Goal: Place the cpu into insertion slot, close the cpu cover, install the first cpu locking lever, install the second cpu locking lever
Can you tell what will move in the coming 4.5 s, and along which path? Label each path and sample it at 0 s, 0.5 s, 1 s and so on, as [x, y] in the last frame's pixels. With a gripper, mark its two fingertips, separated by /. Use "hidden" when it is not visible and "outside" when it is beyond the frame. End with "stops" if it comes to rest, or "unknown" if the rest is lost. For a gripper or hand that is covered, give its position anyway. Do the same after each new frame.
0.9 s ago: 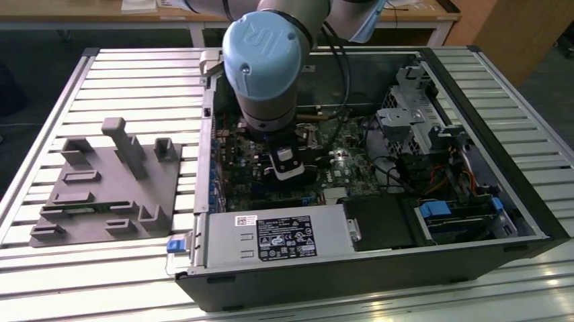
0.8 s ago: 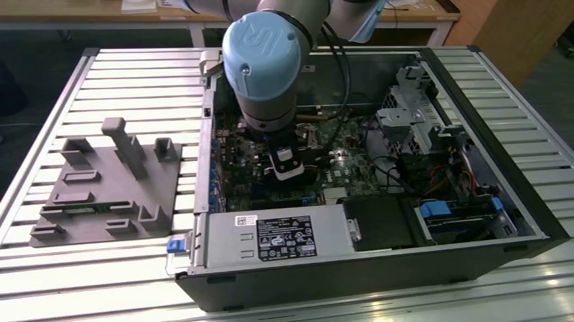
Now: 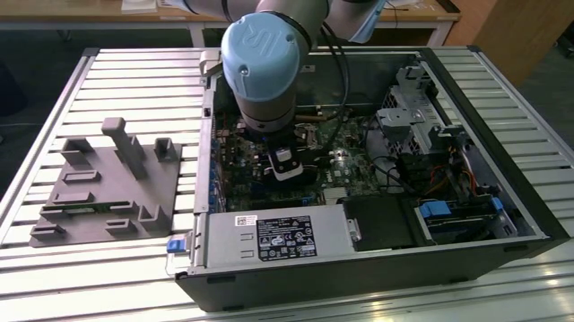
gripper: [276, 151]/[275, 151] [276, 149]/[276, 149] [276, 147]/[276, 147] [281, 149]/[280, 149] [289, 148]/[289, 148] [293, 148]/[293, 148] [294, 145]/[293, 145] [295, 143]/[294, 143] [296, 141]/[296, 141] [296, 138]/[296, 138]

